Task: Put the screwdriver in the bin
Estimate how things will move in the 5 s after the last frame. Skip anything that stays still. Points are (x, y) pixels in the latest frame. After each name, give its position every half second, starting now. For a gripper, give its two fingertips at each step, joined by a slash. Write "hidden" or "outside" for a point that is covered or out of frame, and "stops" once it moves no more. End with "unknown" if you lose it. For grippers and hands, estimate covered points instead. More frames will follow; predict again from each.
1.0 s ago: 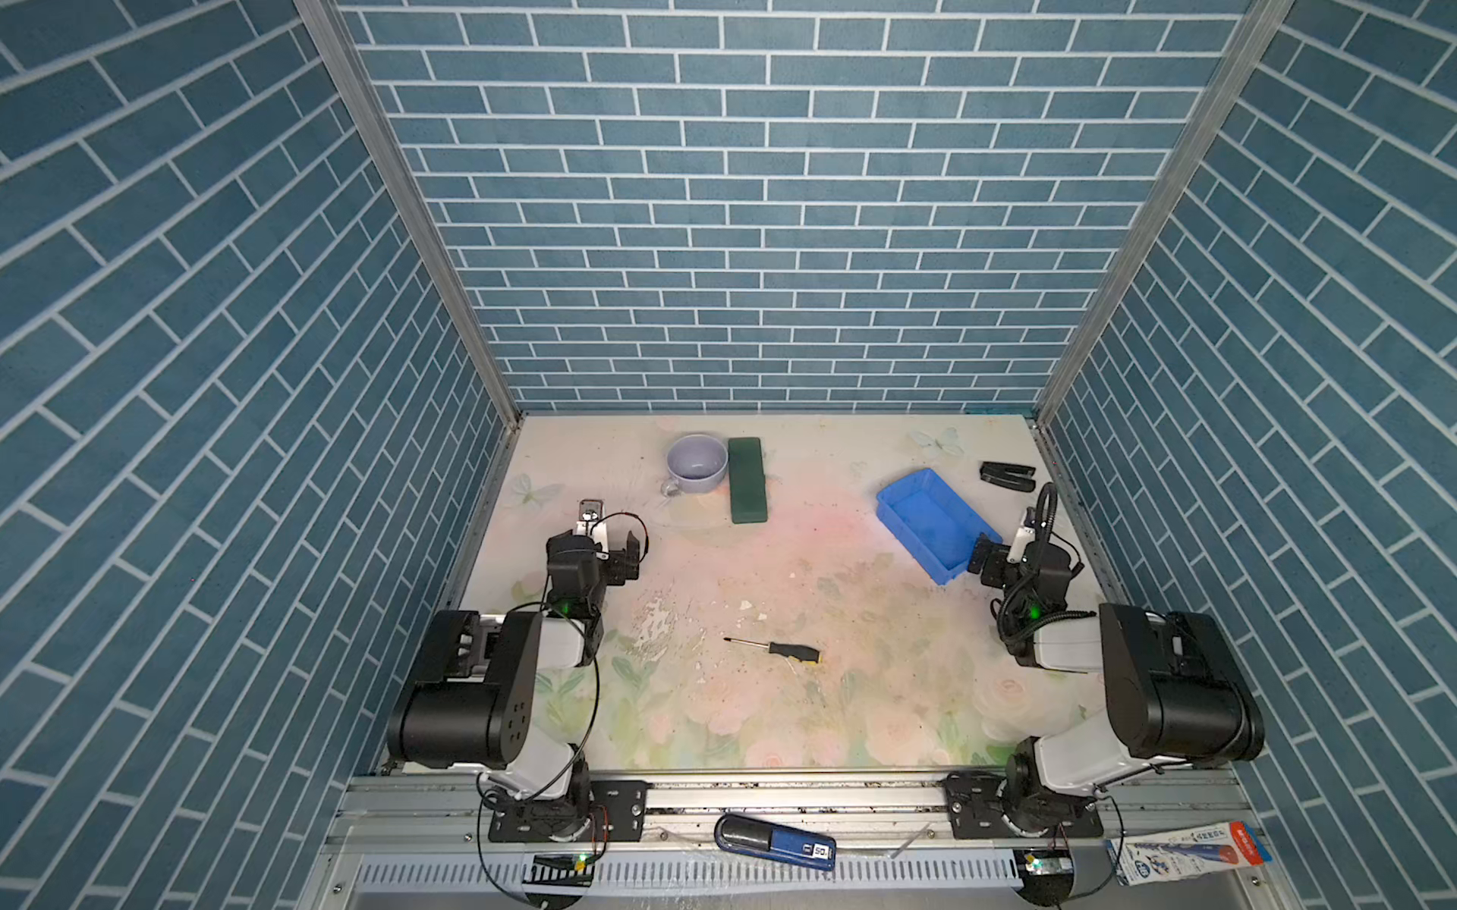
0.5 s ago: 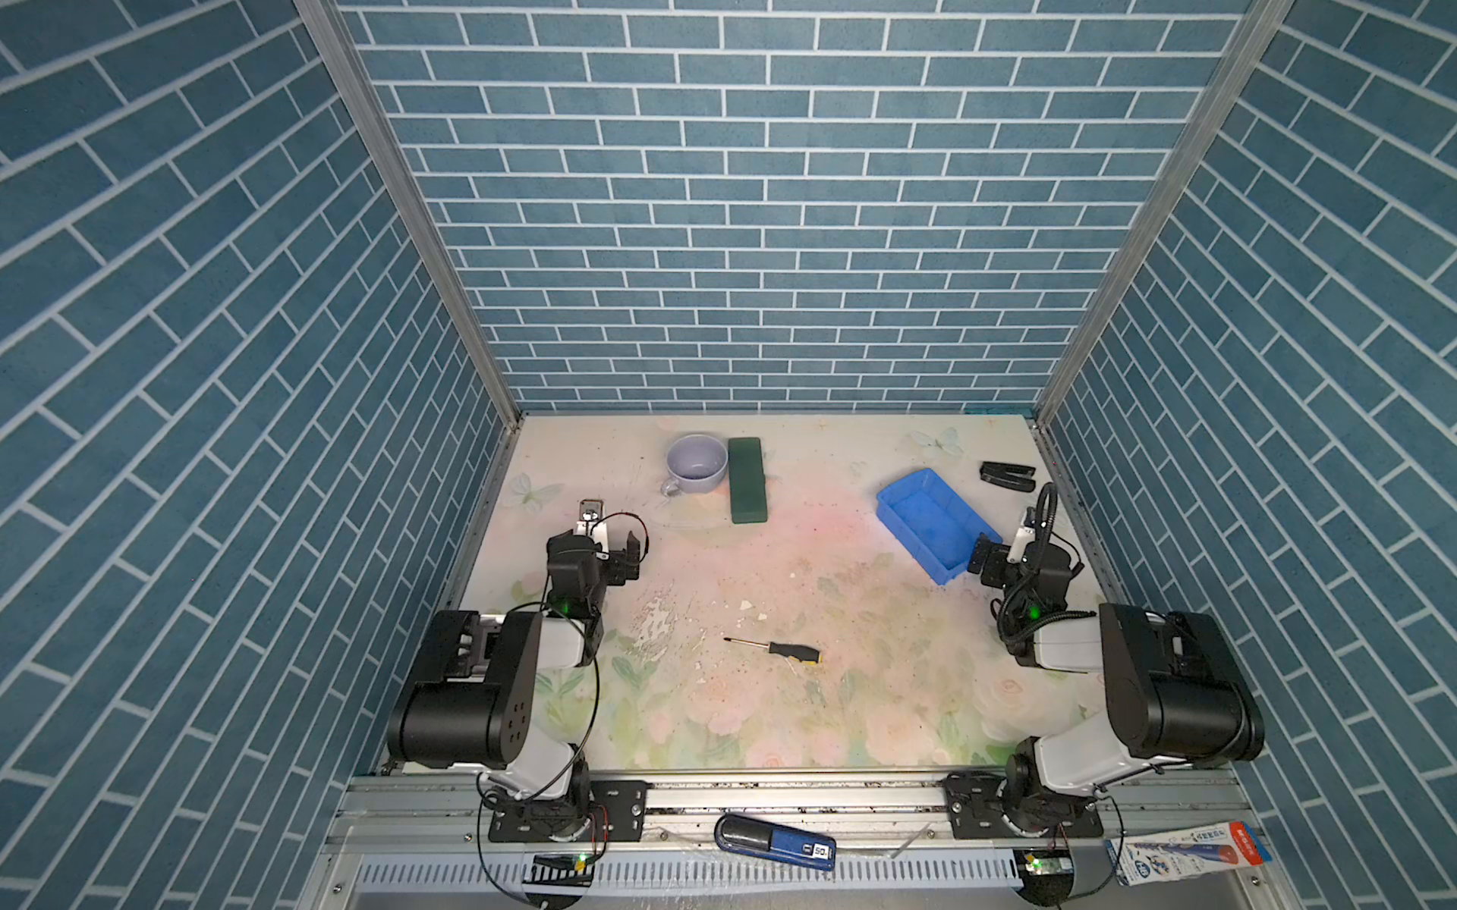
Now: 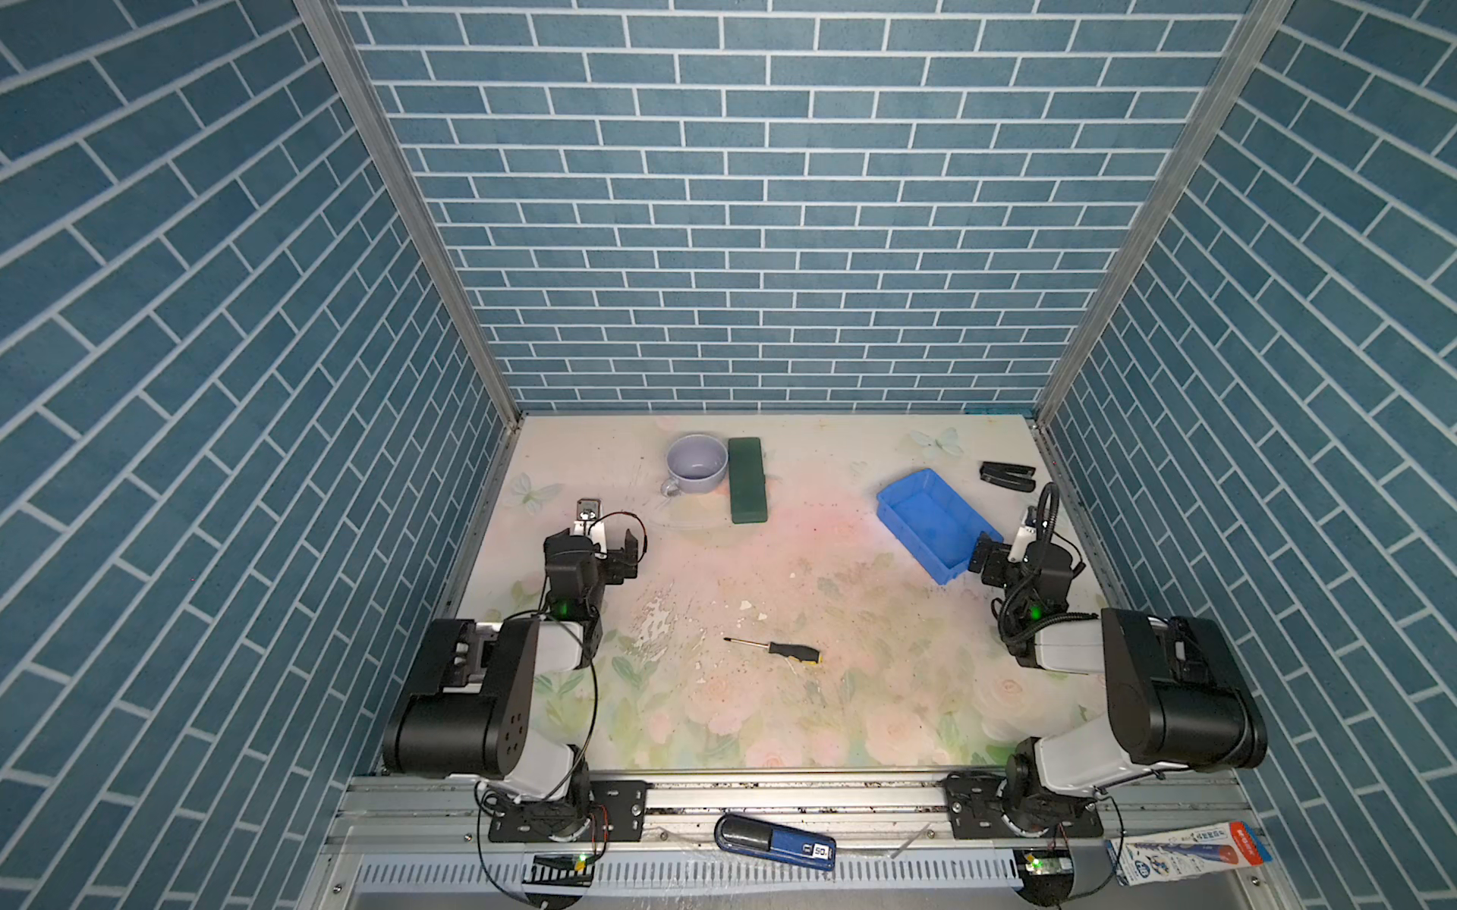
black-handled screwdriver: (781, 648) (781, 648) (781, 648) (781, 648) (781, 648) (780, 648) (779, 646) (781, 633) (804, 579) (876, 528) (936, 515)
left gripper: (565, 537)/(631, 535) (593, 495)/(669, 511) (665, 519)/(739, 546) (657, 555)/(735, 582) (632, 588)/(713, 608) (620, 601)/(699, 619) (622, 600)/(702, 618) (631, 591)/(711, 611) (675, 556)/(756, 586) (748, 529)/(822, 573) (816, 522)/(882, 569)
right gripper: (981, 539)/(1045, 546) (991, 519)/(1069, 526) (920, 524)/(995, 512) (824, 602)/(873, 561) (794, 654)/(820, 605) (784, 666)/(794, 627) (788, 654)/(790, 639) (790, 641)/(794, 627) (815, 591)/(822, 578) (881, 543)/(892, 534) (938, 531)/(950, 522)

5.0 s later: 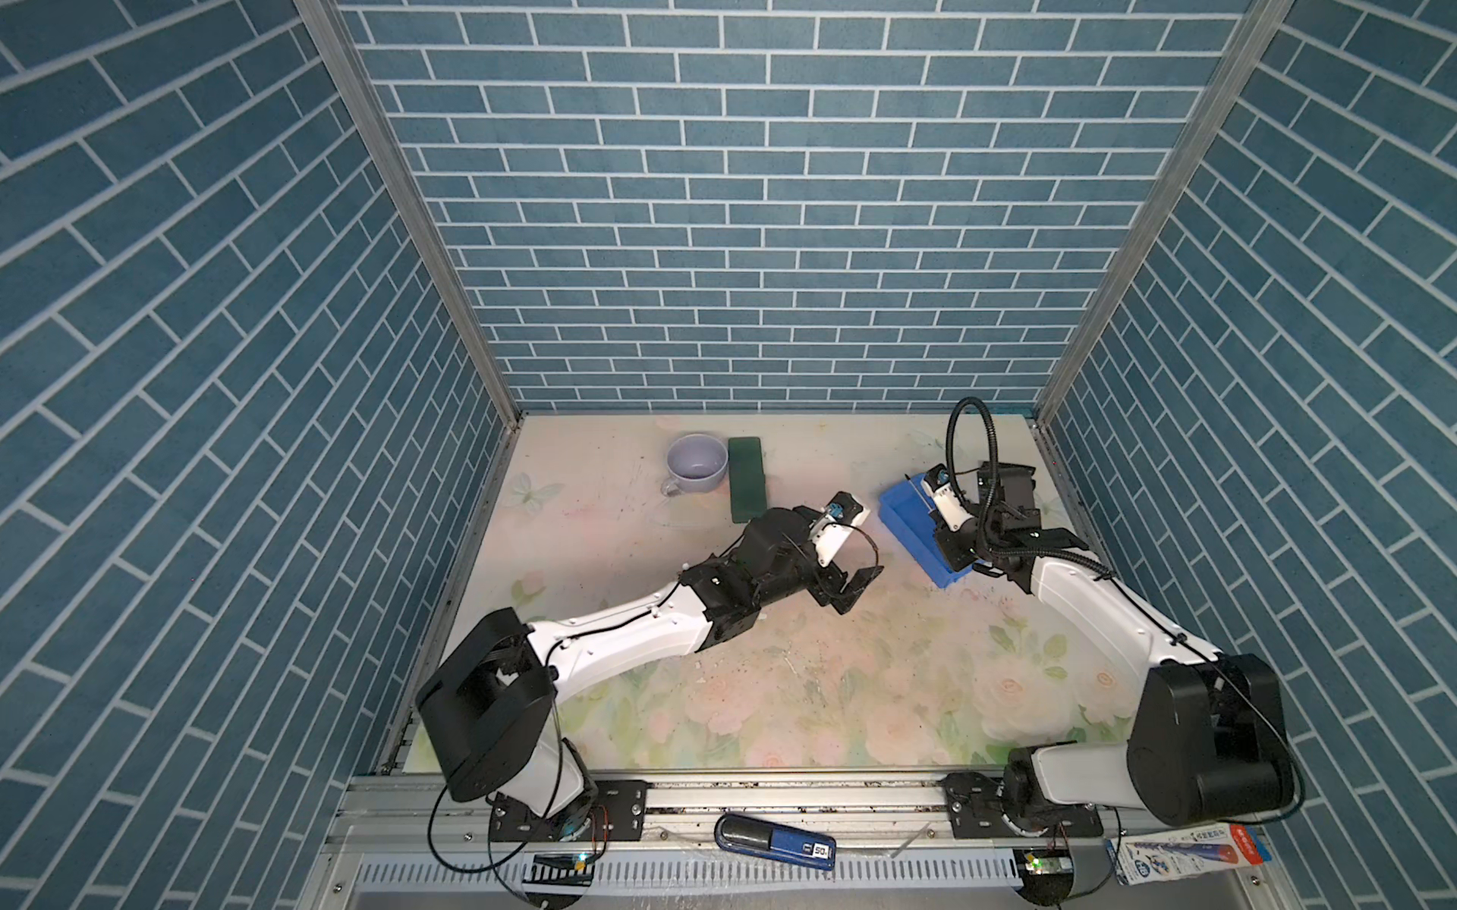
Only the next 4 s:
left gripper: (815, 521)/(881, 569) (829, 530)/(890, 576) (829, 530)/(890, 576) (799, 528)/(865, 571) (662, 512)/(738, 539) (587, 537)/(660, 548) (578, 540)/(646, 547) (565, 537)/(633, 537) (565, 537)/(633, 537)
right gripper: (938, 530)/(949, 521) (940, 544)/(952, 535) (933, 548)/(961, 532) (940, 519)/(993, 496) (970, 514)/(1045, 512) (974, 536)/(1041, 541) stops

